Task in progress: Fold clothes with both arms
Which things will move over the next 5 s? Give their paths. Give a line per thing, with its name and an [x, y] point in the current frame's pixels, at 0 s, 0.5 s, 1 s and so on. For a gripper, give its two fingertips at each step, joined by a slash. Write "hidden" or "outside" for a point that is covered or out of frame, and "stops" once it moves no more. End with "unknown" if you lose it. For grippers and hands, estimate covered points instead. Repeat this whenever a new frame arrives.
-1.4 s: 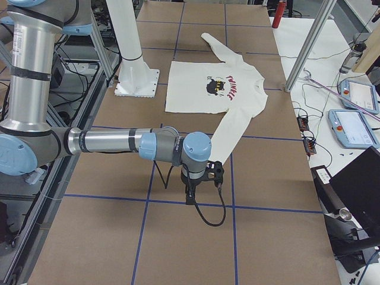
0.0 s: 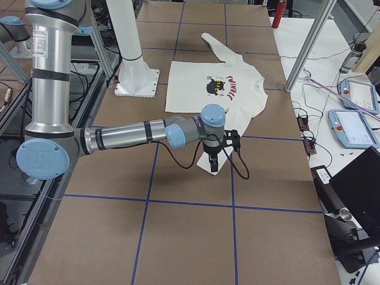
robot's right gripper: [211, 153]/[213, 170] [208, 150]/[209, 166] [207, 159]/[208, 174] [209, 162]/[210, 177] [207, 163]/[207, 178] [205, 164]/[205, 178] [205, 165]/[206, 175] [206, 165]/[206, 170] [208, 162]/[208, 163] [214, 139]/[214, 140] [237, 96]/[237, 96]

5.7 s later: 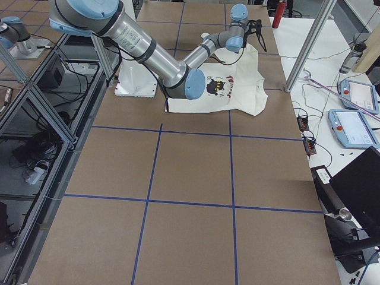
robot's left gripper: outside outside outside [222, 4]/[222, 9] [212, 22]/[215, 25] [207, 26]/[211, 30] [203, 31]/[208, 35] [202, 34]/[206, 38] [203, 35]/[206, 38] [205, 35]/[205, 35] [212, 37]/[212, 37]
robot's right gripper: [246, 45]/[246, 45] [236, 49]/[236, 50] [233, 41]/[233, 49] [230, 39]/[230, 50] [230, 55]/[230, 65] [229, 71]/[230, 82] [228, 73]/[230, 84] [228, 72]/[229, 84] [228, 73]/[229, 84] [227, 76]/[228, 87] [223, 98]/[224, 109]

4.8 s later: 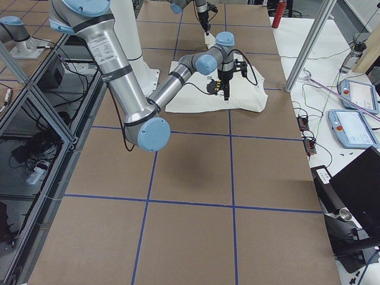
robot's left gripper: [207, 36]/[208, 36] [225, 38]/[225, 38] [244, 51]/[245, 52] [247, 70]/[247, 70] [242, 88]/[243, 88] [239, 87]/[244, 91] [229, 79]/[233, 84] [214, 53]/[214, 57] [207, 42]/[206, 46] stops
robot's right gripper: [225, 89]/[226, 100] [220, 114]/[223, 126] [219, 124]/[222, 137] [220, 125]/[222, 138] [222, 128]/[224, 141] [222, 125]/[224, 139] [218, 115]/[218, 128] [196, 104]/[194, 116] [178, 101]/[175, 112] [174, 104]/[171, 114] [172, 105]/[169, 114]

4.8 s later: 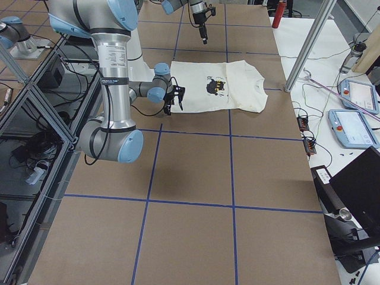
robot's left gripper: [206, 41]/[206, 45] [206, 40]/[205, 44] [206, 40]/[205, 44] [206, 41]/[205, 45] [189, 49]/[191, 53] [175, 55]/[178, 61] [174, 57]/[177, 64] [174, 58]/[176, 65] [173, 61]/[175, 65] stops
robot's right gripper: [173, 105]/[170, 115] [171, 107]/[168, 114] [169, 108]/[168, 113] [169, 108]/[169, 108] [171, 100]/[171, 100] [172, 97]/[172, 97] stops

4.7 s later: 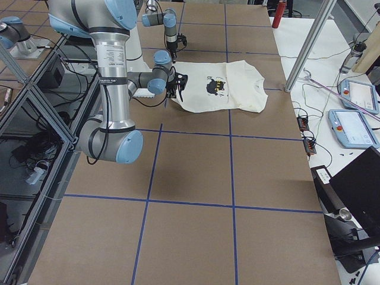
cream long-sleeve shirt: [219, 85] [214, 84] [208, 82] [202, 83] [196, 84] [202, 85] [209, 85] [212, 86] stops
robot's left gripper: [174, 63]/[174, 64] [174, 60]/[174, 60] [168, 51]/[168, 51] [156, 39]/[156, 39] [160, 40]/[160, 40] [179, 35]/[179, 35] [202, 41]/[202, 41] [215, 45]/[215, 45] [218, 52]/[218, 52] [221, 56]/[222, 56] [223, 56]/[223, 57]
robot's right gripper: [175, 97]/[175, 98] [175, 96]/[175, 96] [164, 93]/[164, 94] [144, 86]/[144, 86] [157, 81]/[157, 81] [181, 79]/[181, 79] [207, 85]/[207, 85] [229, 94]/[229, 95] [236, 101]/[236, 101] [236, 98]/[236, 99] [235, 98]/[235, 101]

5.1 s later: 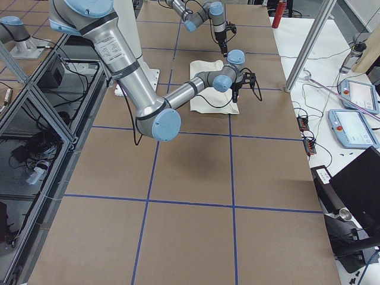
cream long-sleeve shirt: [214, 87] [214, 87] [214, 87] [214, 87] [214, 87] [212, 88] [198, 93] [184, 99] [179, 101] stops
robot's left gripper: [223, 54]/[225, 57] [223, 48]/[226, 53] [221, 45]/[225, 50] [220, 44]/[224, 49] [220, 44]/[224, 48] [220, 44]/[223, 48] [220, 43]/[223, 48] [220, 44]/[223, 48] [205, 55]/[209, 59] [184, 64]/[188, 69] [178, 67]/[181, 71]
robot's right gripper: [235, 97]/[235, 102] [220, 91]/[220, 103] [200, 98]/[198, 109] [195, 104]/[193, 115] [192, 108]/[191, 112] [190, 108]/[190, 108] [174, 108]/[174, 108] [140, 106]/[140, 107] [147, 93]/[145, 100] [165, 80]/[161, 93] [168, 78]/[164, 91]

